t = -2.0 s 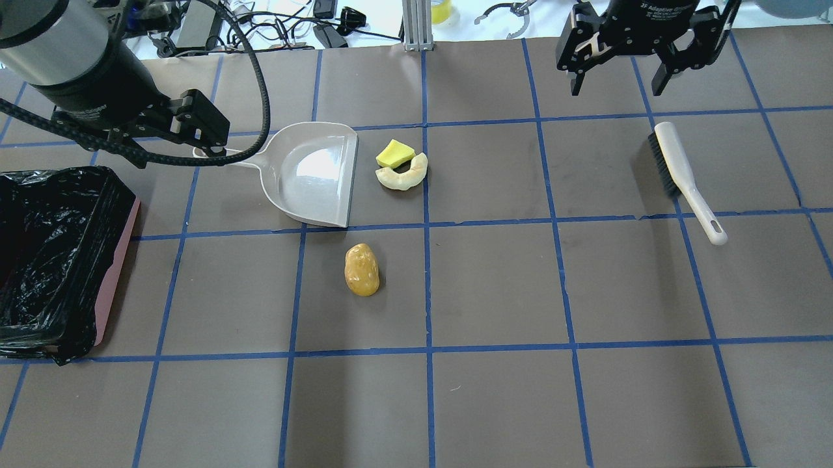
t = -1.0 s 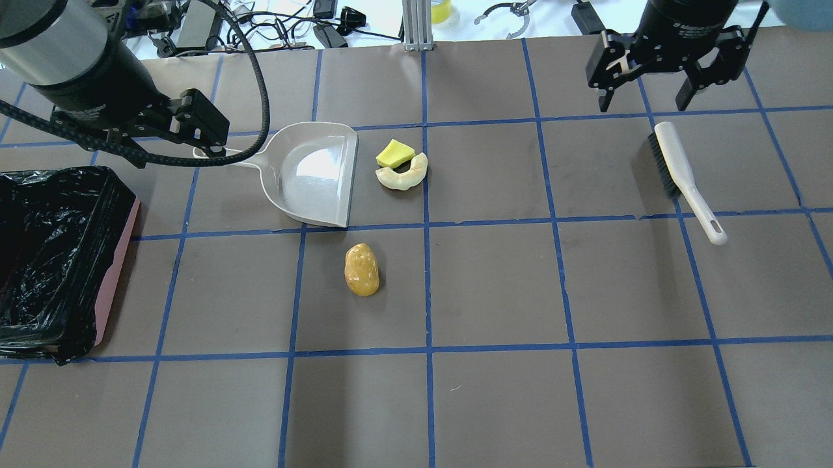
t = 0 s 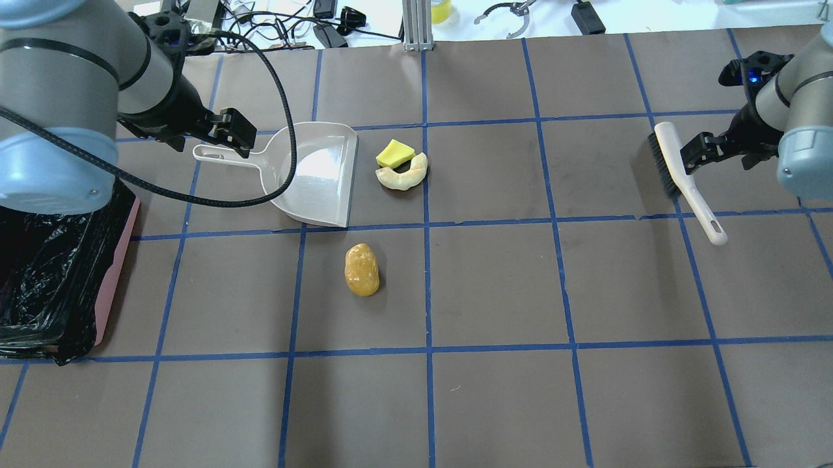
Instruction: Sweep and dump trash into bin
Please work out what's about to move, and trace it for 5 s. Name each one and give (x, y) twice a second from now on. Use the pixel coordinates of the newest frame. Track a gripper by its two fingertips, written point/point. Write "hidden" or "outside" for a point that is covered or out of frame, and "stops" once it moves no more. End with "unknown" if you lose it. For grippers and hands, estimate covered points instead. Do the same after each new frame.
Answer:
white hand brush with black bristles: (683, 178) (683, 178) (683, 178) (683, 178) (683, 178) (683, 178) (682, 173) (675, 151) (629, 141) (546, 152) (484, 156)
robot's left gripper: (187, 149)/(247, 153) (212, 155)/(263, 165) (219, 145)/(250, 177) (235, 132)/(235, 174) (244, 140)/(236, 179) (238, 147)/(231, 184) (238, 149)/(234, 176) (238, 153)/(236, 167) stops
robot's right gripper: (688, 169)/(741, 165) (683, 194)/(733, 189) (677, 218)/(723, 212) (681, 220)/(717, 215) (685, 221)/(715, 217) (692, 222)/(708, 220) (696, 217)/(710, 215) (688, 196)/(703, 196) (630, 183)/(646, 184) (529, 193)/(544, 194) (465, 194)/(478, 195)

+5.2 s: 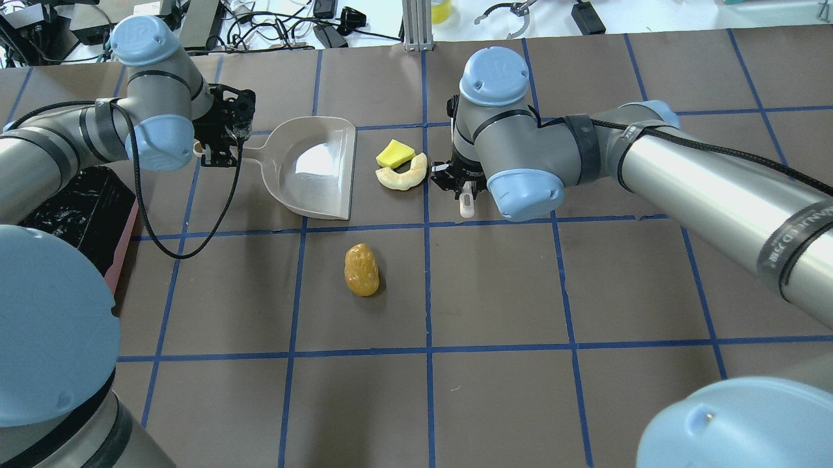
beige dustpan: (301, 165) (301, 165) (301, 165) (301, 165) (301, 165) (297, 164) (292, 163) (277, 190) (270, 244) (278, 274) (279, 275)
white hand brush with black bristles: (463, 157) (425, 165) (391, 170) (353, 169) (332, 173) (352, 168) (381, 161) (418, 213) (411, 267) (382, 280) (359, 281)
yellow sponge piece: (394, 153) (389, 154) (355, 155) (316, 153) hidden hidden (307, 151) (293, 176) (288, 228) (295, 256) hidden
pale curved bread piece: (404, 175) (395, 178) (370, 187) hidden hidden hidden (324, 187) (310, 216) (305, 272) (311, 302) hidden
robot's left gripper: (238, 153)/(236, 166) (238, 153)/(236, 166) (238, 153)/(236, 166) (238, 153)/(236, 166) (238, 153)/(236, 166) (238, 153)/(236, 166) (232, 147)/(229, 161) (206, 168)/(203, 183) (201, 226)/(197, 242) (213, 259)/(209, 276) (214, 261)/(210, 277)
robot's right gripper: (457, 195)/(470, 195) (421, 203)/(434, 204) (383, 207)/(395, 210) (339, 204)/(352, 208) (311, 206)/(323, 212) (316, 205)/(329, 210) (371, 201)/(385, 204) (414, 250)/(430, 252) (397, 315)/(413, 317) (365, 325)/(380, 328) (341, 324)/(356, 328)

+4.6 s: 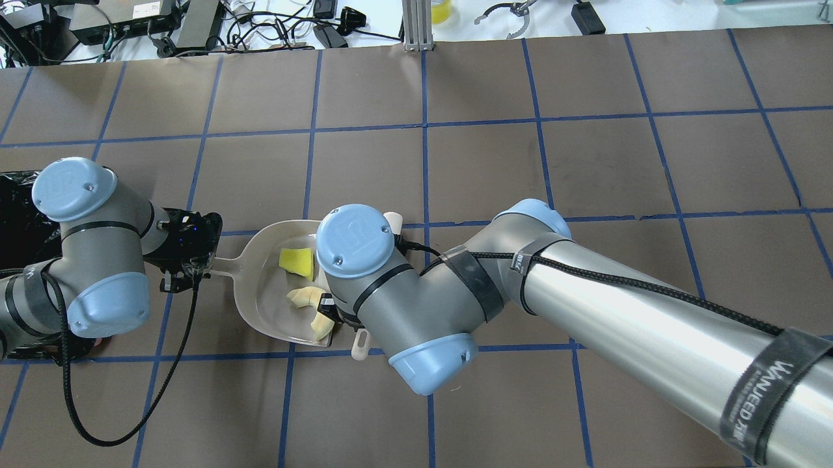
beige dustpan: (280, 279) (279, 274) (279, 269) (276, 258) (271, 240) (246, 212) (146, 185) (47, 219) hidden hidden hidden
white hand brush with black bristles: (376, 282) (354, 281) (332, 280) (342, 256) (388, 208) (457, 159) (586, 125) (667, 132) (694, 146) (688, 156) (684, 163)
yellow sponge piece: (297, 261) hidden hidden hidden hidden (248, 194) (148, 173) hidden hidden hidden hidden
pale curved bread piece: (312, 308) hidden hidden hidden hidden (283, 240) (186, 208) (70, 250) hidden hidden (7, 324)
golden-brown potato: hidden hidden hidden (259, 273) (255, 258) (231, 233) (132, 212) hidden hidden hidden (19, 297)
robot's left gripper: (214, 260)/(209, 277) (214, 260)/(210, 277) (211, 253)/(207, 270) (206, 242)/(202, 259) (206, 237)/(202, 254) (180, 206)/(178, 223) (74, 192)/(73, 209) outside outside outside outside
robot's right gripper: (360, 326)/(375, 329) (336, 324)/(350, 328) (304, 321)/(319, 326) (298, 318)/(312, 322) (338, 269)/(354, 273) (446, 204)/(462, 207) (580, 165)/(596, 167) (682, 175)/(698, 176) (704, 190)/(718, 190) (694, 202)/(708, 202) (692, 205)/(705, 206)

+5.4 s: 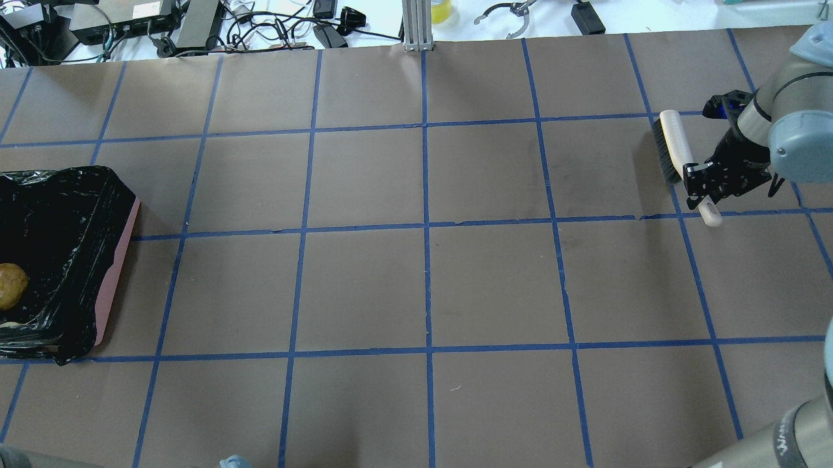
beige dustpan: hidden hidden (19, 150) (151, 138) (251, 139) (285, 159) (288, 162) (291, 163) stops
robot's left gripper: outside outside outside (79, 64)/(72, 81) (191, 122)/(188, 138) (222, 144)/(218, 158) (229, 150)/(226, 164) (232, 151)/(229, 164) (234, 153)/(232, 171) (236, 128)/(231, 163) (206, 105)/(202, 148)
robot's right gripper: (690, 206)/(704, 206) (686, 209)/(699, 210) (684, 210)/(699, 211) (678, 210)/(707, 211) (680, 202)/(713, 203) (687, 158)/(733, 158) (632, 118)/(689, 114) (577, 112)/(637, 107) (582, 120)/(648, 114) (588, 125)/(656, 116) (588, 129)/(656, 119)

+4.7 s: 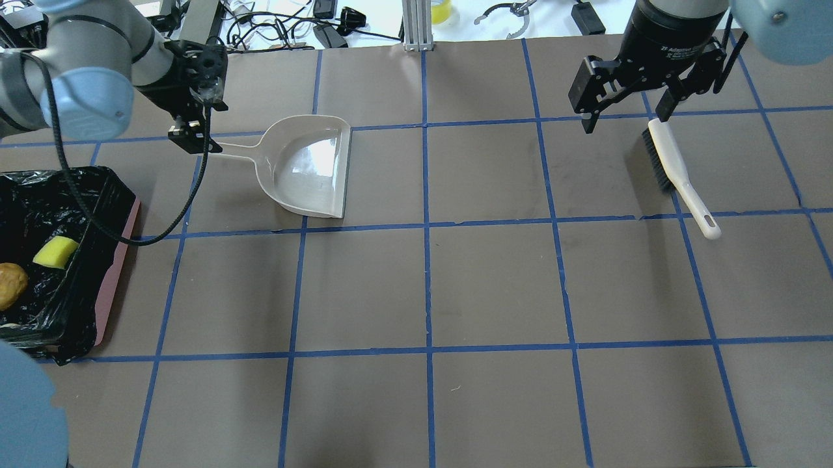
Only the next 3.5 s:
robot's left gripper: (224, 114)/(220, 152) (194, 111)/(195, 157) (173, 133)/(196, 179) (157, 151)/(210, 166) (186, 159)/(253, 164) (196, 158)/(265, 154) (172, 155)/(242, 148) (170, 155)/(240, 148)

